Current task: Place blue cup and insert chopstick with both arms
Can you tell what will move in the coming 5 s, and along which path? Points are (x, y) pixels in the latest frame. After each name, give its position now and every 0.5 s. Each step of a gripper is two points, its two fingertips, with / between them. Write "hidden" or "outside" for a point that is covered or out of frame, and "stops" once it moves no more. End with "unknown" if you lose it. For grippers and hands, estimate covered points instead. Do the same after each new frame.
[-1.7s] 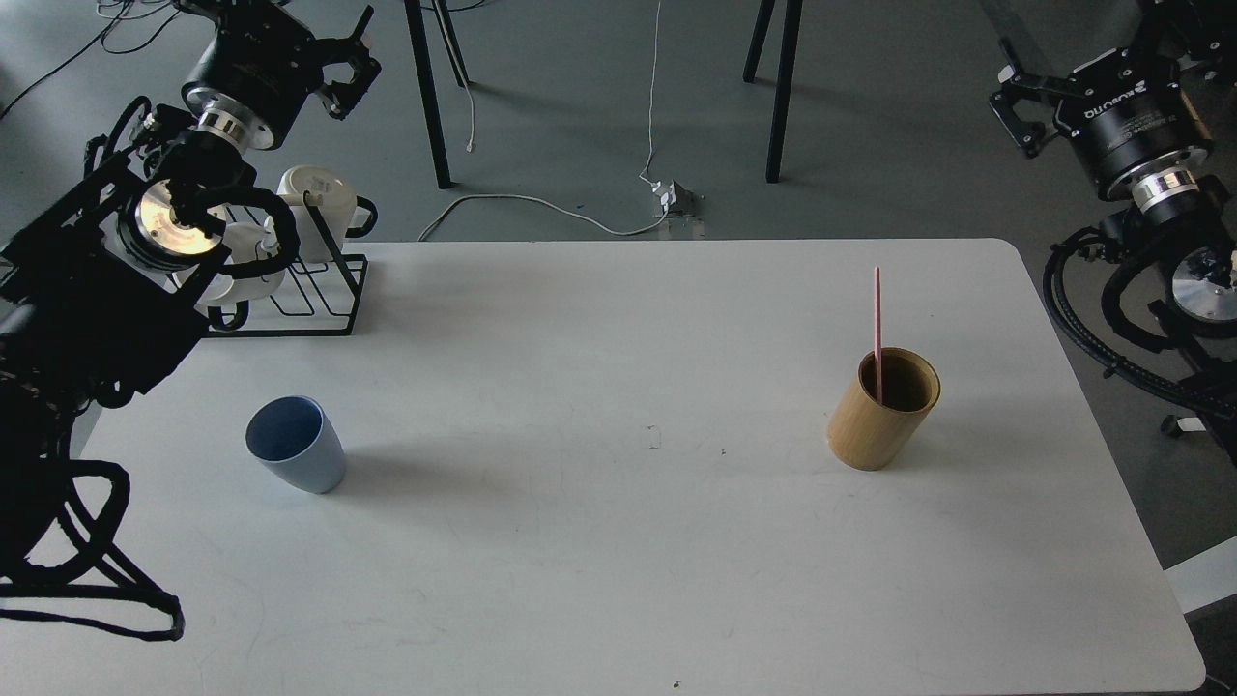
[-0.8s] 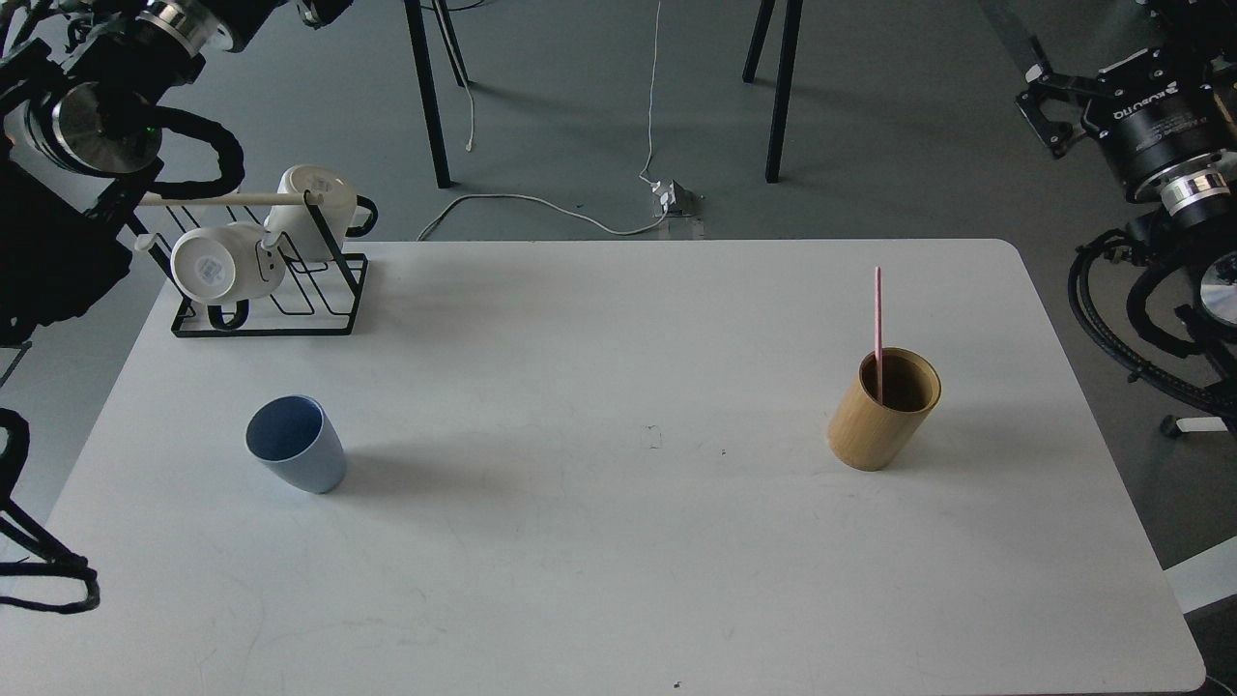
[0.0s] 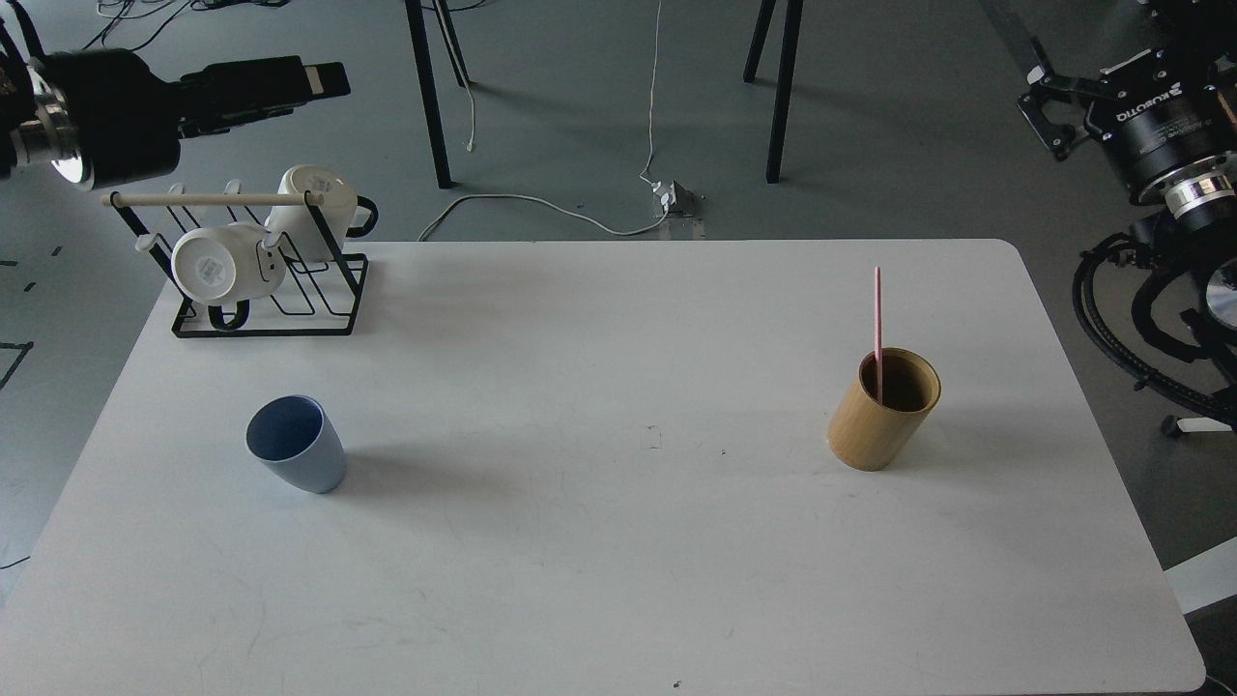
blue cup: (296, 445) (296, 445) (296, 445) (306, 444) (347, 402) (486, 342) (638, 373) (651, 414) (651, 427) stops
robot's left gripper: (331, 71)/(276, 87) (286, 327)/(234, 310) (257, 393)/(222, 378) (278, 402)/(271, 399) (277, 386)/(277, 386) (460, 260)/(460, 260) (640, 335)/(639, 334) (626, 363)/(623, 359) (627, 381)/(620, 371) (666, 345)/(617, 305) (615, 32)/(585, 101)
robot's right gripper: outside/(1040, 34) outside/(1040, 36) outside/(1034, 38) outside/(1029, 41) outside/(1031, 41) outside/(1051, 28) outside outside outside outside outside

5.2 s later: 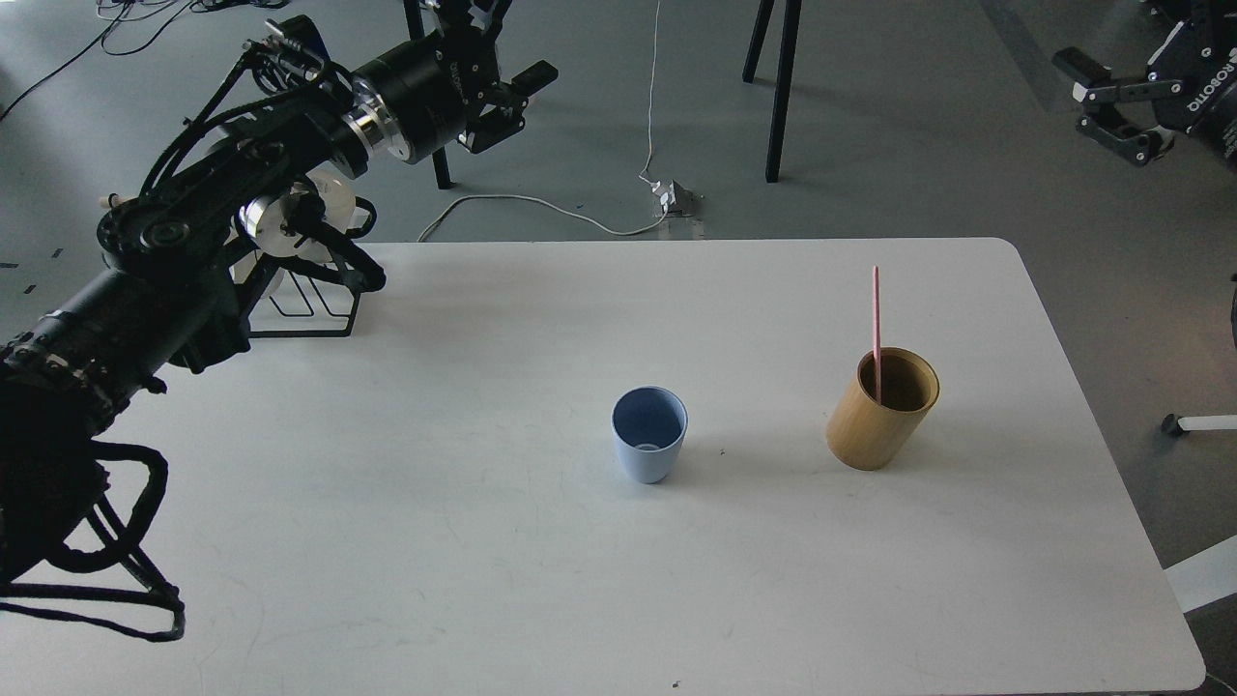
pink chopstick: (878, 358) (878, 358) (878, 358) (878, 358) (877, 358) (876, 359) (885, 342) (927, 279) (870, 146) (730, 259) (674, 322)
robot's left gripper: outside/(545, 69) outside/(483, 20) (344, 1)/(429, 65) (350, 4)/(434, 69) outside/(432, 64) outside/(438, 61) outside/(439, 58) outside/(440, 59) outside/(439, 51) outside/(423, 42) outside/(410, 40)
robot's right gripper: outside/(1065, 46) (940, 90)/(980, 131) (893, 286)/(953, 272) (853, 319)/(895, 304) (847, 336)/(867, 328) (864, 334)/(873, 330) (873, 326)/(876, 325) (908, 276)/(909, 276) (876, 109)/(877, 108) (693, 230)/(694, 230) (659, 284)/(661, 284)

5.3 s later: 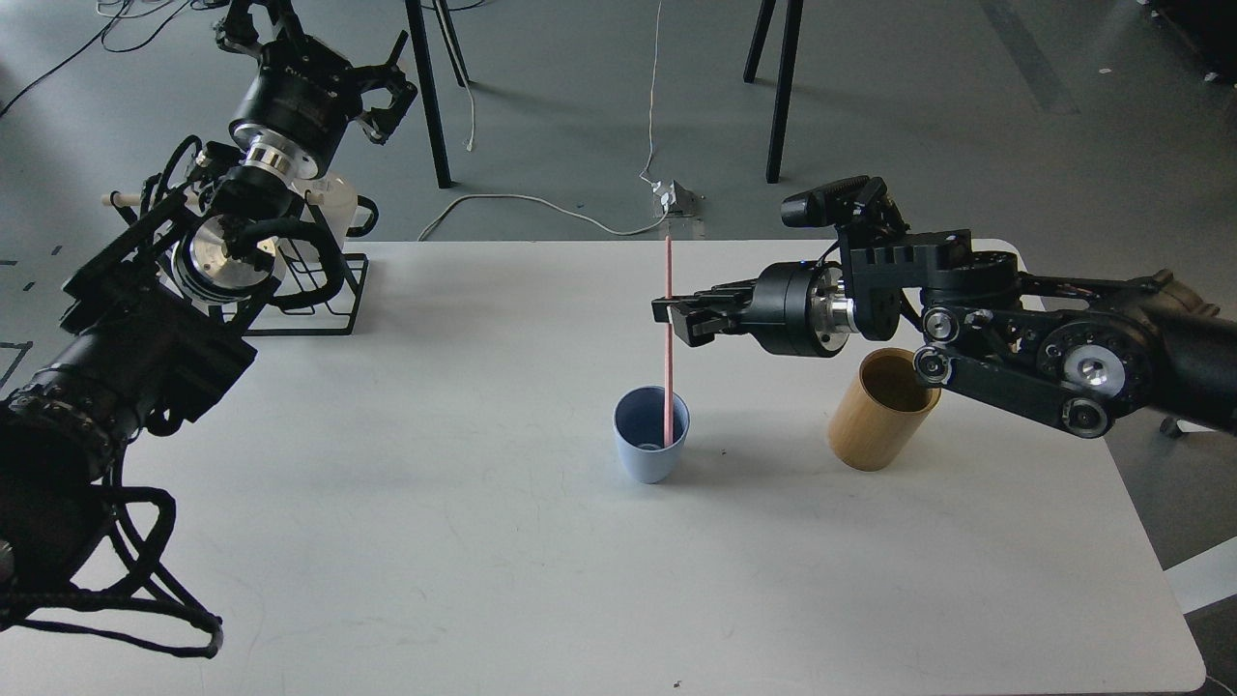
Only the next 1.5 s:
pink chopstick: (669, 340) (650, 375) stops
robot's left gripper: outside/(404, 37) outside/(397, 36) outside/(395, 34) outside/(361, 27)
robot's right gripper: (655, 313)/(665, 308) (646, 320)/(673, 309) (722, 14)/(769, 54) outside

